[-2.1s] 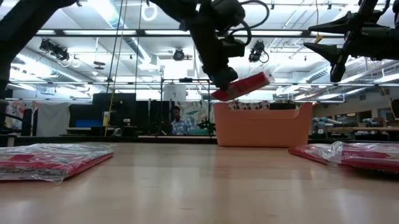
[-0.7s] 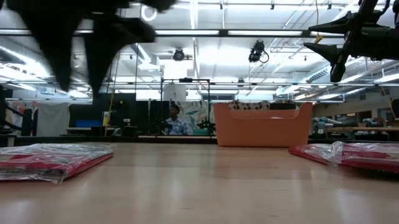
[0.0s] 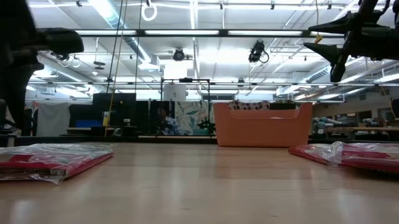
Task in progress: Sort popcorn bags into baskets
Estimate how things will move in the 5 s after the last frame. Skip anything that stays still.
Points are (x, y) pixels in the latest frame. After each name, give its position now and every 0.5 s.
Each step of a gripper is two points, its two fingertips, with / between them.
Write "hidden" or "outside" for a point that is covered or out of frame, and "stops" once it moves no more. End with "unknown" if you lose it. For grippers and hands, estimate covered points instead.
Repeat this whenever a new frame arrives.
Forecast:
red popcorn bag: (46, 161) (51, 159) (103, 132) (155, 105) (207, 78) (263, 73) (253, 86) (249, 85) (254, 100) (259, 115) (259, 115)
robot's left gripper: (20, 130)/outside (31, 156)/outside (48, 138)/(46, 139) (116, 90)/(115, 91) (179, 69)/(179, 70) (238, 66)/(238, 67) (234, 86)/(234, 86) (231, 87)/(232, 87) (241, 87)/(247, 87) (234, 101)/(236, 103) (206, 113)/(204, 117)

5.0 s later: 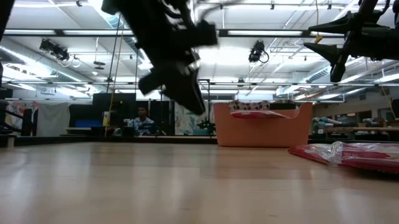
red popcorn bag: (334, 153) (334, 153) (334, 153) (334, 153) (334, 153) (334, 153) (334, 153) (334, 153) (334, 153) (330, 153) (312, 151)
robot's left gripper: (206, 113)/(204, 117) (185, 53)/(185, 51) (160, 22)/(160, 18) (147, 2)/outside (144, 13)/(144, 13) (129, 33)/(129, 33) (128, 27)/(128, 27) stops
robot's right gripper: (308, 29)/(304, 44) (308, 28)/(304, 43) (312, 18)/(307, 33) (278, 27)/(277, 40) (251, 59)/(253, 65) (254, 102)/(256, 102) (263, 117)/(267, 112) (267, 111)/(271, 108) (308, 103)/(301, 105) (368, 124)/(353, 127) (335, 155)/(327, 150)

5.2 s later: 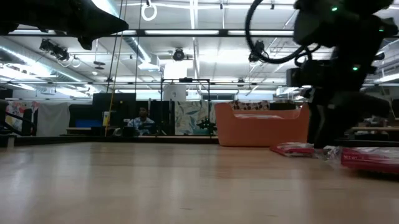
red popcorn bag: (305, 150) (303, 149) (303, 149) (288, 149) (269, 143) (271, 145) (277, 150) (277, 150) (277, 150) (277, 149) (276, 136)
robot's right gripper: (316, 148)/(311, 143) (319, 127)/(310, 121) (329, 146)/(313, 138) (318, 154)/(308, 148) (303, 147)/(303, 147) (280, 98)/(279, 98) (285, 89)/(283, 88) (296, 127)/(283, 122) (296, 155)/(279, 143) (286, 159)/(281, 156) (271, 127)/(270, 127)

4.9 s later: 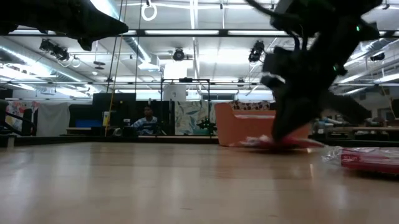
red popcorn bag: (277, 143) (272, 105) (273, 77) (278, 75) (278, 100) (272, 114) (269, 116) stops
red popcorn bag: (375, 160) (375, 160) (375, 160) (375, 160) (375, 160) (375, 160) (375, 160) (375, 161) (348, 158) (303, 150) (290, 148)
robot's right gripper: (273, 139)/(272, 138) (259, 71)/(259, 71) (263, 42)/(263, 42) (272, 43)/(272, 43) (264, 73)/(264, 73) (253, 103)/(254, 100) (247, 81)/(248, 80) (307, 103)/(297, 107) (346, 163)/(333, 162) (271, 116)/(267, 113) (289, 127)/(287, 123)

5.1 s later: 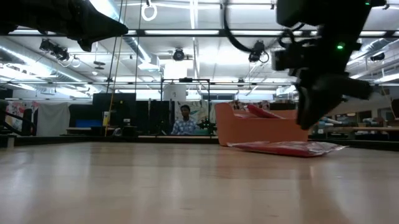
red popcorn bag: (287, 148) (287, 148) (286, 148) (286, 148) (284, 148) (274, 143) (265, 121) (264, 95) (264, 72) (274, 74) (282, 92)
robot's right gripper: (303, 129)/(300, 125) (332, 145)/(329, 141) (342, 144)/(341, 145) (347, 156)/(340, 152) (334, 152)/(329, 149) (328, 150)/(328, 150) (288, 89)/(288, 89) (278, 65)/(278, 65) (271, 40)/(271, 40) (279, 39)/(279, 39) (280, 67)/(280, 67)

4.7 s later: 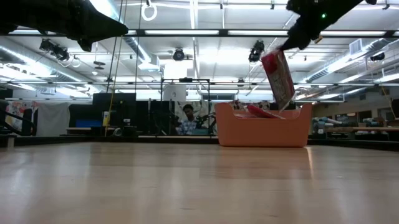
red popcorn bag: (279, 79) (284, 100) (278, 111) (274, 117) (273, 116) stops
robot's left gripper: (128, 29)/(128, 29) (128, 29)/(128, 29) (128, 29)/(128, 29) (128, 29)/(128, 29) (128, 29)/(128, 28) (115, 17)/(114, 17) (106, 27)/(106, 27) (100, 31)/(100, 31) (101, 43)/(101, 43) (99, 56)/(97, 56) (88, 49)/(85, 48)
robot's right gripper: (281, 49)/(281, 49) (277, 78)/(277, 78) (264, 93)/(264, 93) (259, 106)/(260, 105) (257, 82)/(261, 82) (262, 70)/(264, 73) (275, 55)/(275, 59) (293, 51)/(292, 57) (301, 48)/(299, 54) (303, 49)/(300, 56) (304, 70)/(302, 76)

